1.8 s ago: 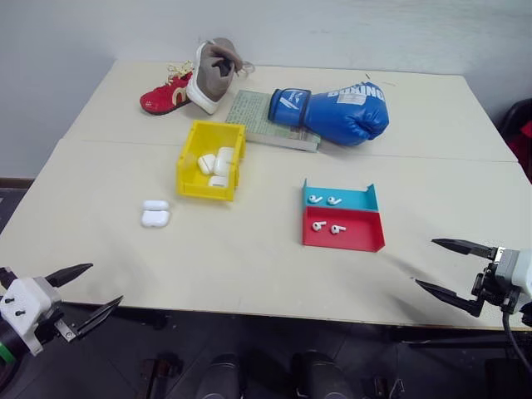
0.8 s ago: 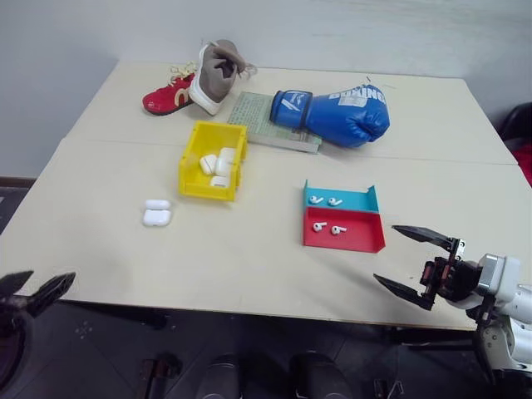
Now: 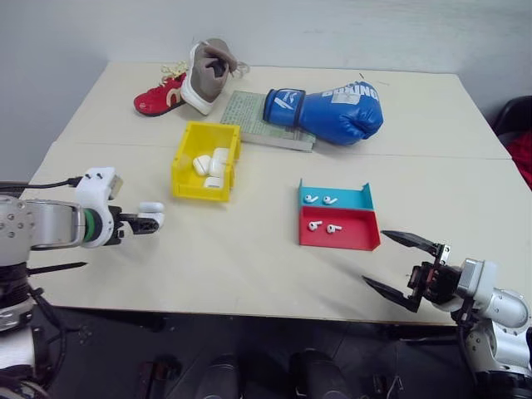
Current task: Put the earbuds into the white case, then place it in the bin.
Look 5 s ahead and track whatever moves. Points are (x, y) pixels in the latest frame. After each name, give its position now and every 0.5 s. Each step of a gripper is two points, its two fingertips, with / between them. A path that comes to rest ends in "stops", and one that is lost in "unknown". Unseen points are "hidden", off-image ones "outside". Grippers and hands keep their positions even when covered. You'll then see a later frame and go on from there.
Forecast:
white earbud charging case: (150, 215) (153, 215) (158, 212) (159, 212) (179, 209) (212, 219) (246, 231) (266, 246) (261, 258) (257, 262) (254, 263)
left gripper: (153, 220)/(159, 226) (169, 217)/(174, 222) (175, 214)/(180, 218) (170, 214)/(174, 218) (180, 209)/(193, 226) (210, 212)/(226, 240) (243, 218)/(261, 255) (261, 229)/(281, 272) (256, 241)/(276, 283) (252, 246)/(272, 286) (250, 247)/(270, 287)
right gripper: (380, 231)/(362, 276) (374, 223)/(354, 269) (366, 212)/(343, 260) (362, 205)/(339, 252) (364, 198)/(342, 246) (365, 207)/(349, 252) (366, 219)/(355, 262) (352, 222)/(346, 253) (336, 218)/(333, 239) (333, 220)/(331, 240) (332, 221)/(331, 241)

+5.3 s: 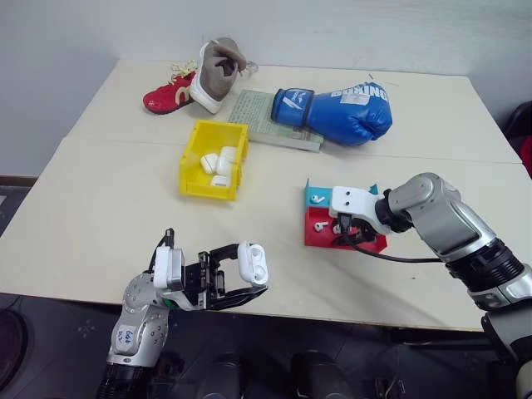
white earbud charging case: (253, 264) (253, 264) (253, 264) (254, 261) (256, 244) (262, 213) (267, 209) (268, 216) (269, 223) (269, 228) (270, 231)
white earbud: (339, 229) (341, 232) (341, 231) (338, 228) (330, 211) (310, 171) (287, 184) (283, 193) (280, 203) (280, 208) (280, 211)
left gripper: (249, 248)/(269, 288) (249, 248)/(269, 288) (249, 248)/(269, 288) (250, 244)/(269, 285) (252, 228)/(272, 270) (258, 202)/(279, 244) (261, 198)/(283, 241) (262, 204)/(283, 248) (263, 209)/(283, 255) (263, 214)/(283, 262) (264, 216)/(284, 264)
right gripper: (332, 222)/(332, 242) (339, 227)/(338, 237) (340, 226)/(339, 235) (337, 223)/(335, 232) (327, 206)/(324, 218) (302, 163)/(300, 180) (278, 174)/(278, 194) (276, 184)/(276, 204) (273, 195)/(274, 214) (272, 198)/(274, 218) (272, 202)/(274, 221)

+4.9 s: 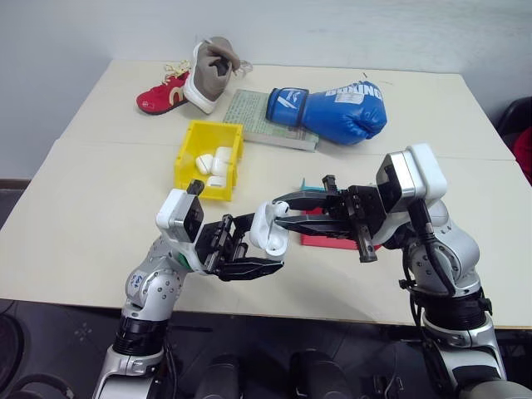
white earbud charging case: (270, 230) (270, 232) (269, 233) (236, 238) (234, 238) (248, 239) stops
white earbud: (280, 210) (281, 214) (279, 223) (243, 228) (240, 227) (254, 229) stops
white earbud: hidden hidden (330, 200) (343, 204) (327, 198) (333, 199) stops
left gripper: (264, 216)/(284, 264) (264, 217)/(284, 264) (263, 218)/(283, 264) (232, 225)/(250, 265) (230, 225)/(249, 263) (244, 226)/(263, 266) (242, 228)/(262, 267) (246, 226)/(267, 265) stops
right gripper: (272, 201)/(274, 220) (274, 204)/(275, 224) (276, 192)/(283, 244) (414, 214)/(400, 254) (425, 186)/(406, 221) (342, 165)/(341, 182) (327, 183)/(329, 199) (329, 190)/(333, 204) (323, 190)/(328, 204) (325, 191)/(330, 204) (327, 196)/(329, 204)

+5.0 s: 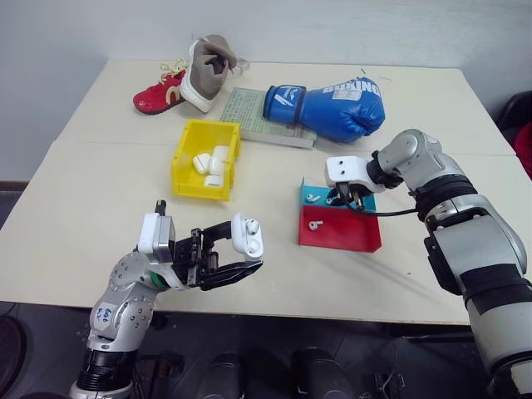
white earbud charging case: (248, 238) (251, 232) (264, 209) (276, 204) (278, 207) (272, 202) (273, 227) (292, 249) (268, 218) (219, 138) (212, 155)
white earbud: (253, 227) (256, 221) (269, 199) (281, 195) (282, 198) (276, 193) (270, 213) hidden hidden hidden hidden
white earbud: (332, 201) (336, 160) (311, 159) (283, 196) (283, 209) (278, 209) (272, 229) hidden hidden hidden hidden
left gripper: (243, 224)/(263, 263) (246, 219)/(267, 259) (260, 197)/(281, 234) (270, 194)/(291, 230) (273, 197)/(293, 234) (266, 193)/(288, 226) (269, 215)/(281, 249) (292, 234)/(296, 269) (266, 205)/(274, 237) (215, 131)/(235, 150) (213, 136)/(237, 155)
right gripper: (327, 196)/(329, 204) (333, 154)/(330, 165) (305, 150)/(305, 164) (278, 187)/(278, 199) (279, 202)/(279, 215) (286, 197)/(289, 227) (333, 215)/(332, 229) (296, 245)/(295, 250) (349, 242)/(342, 251) (414, 209)/(378, 243) (412, 209)/(373, 244)

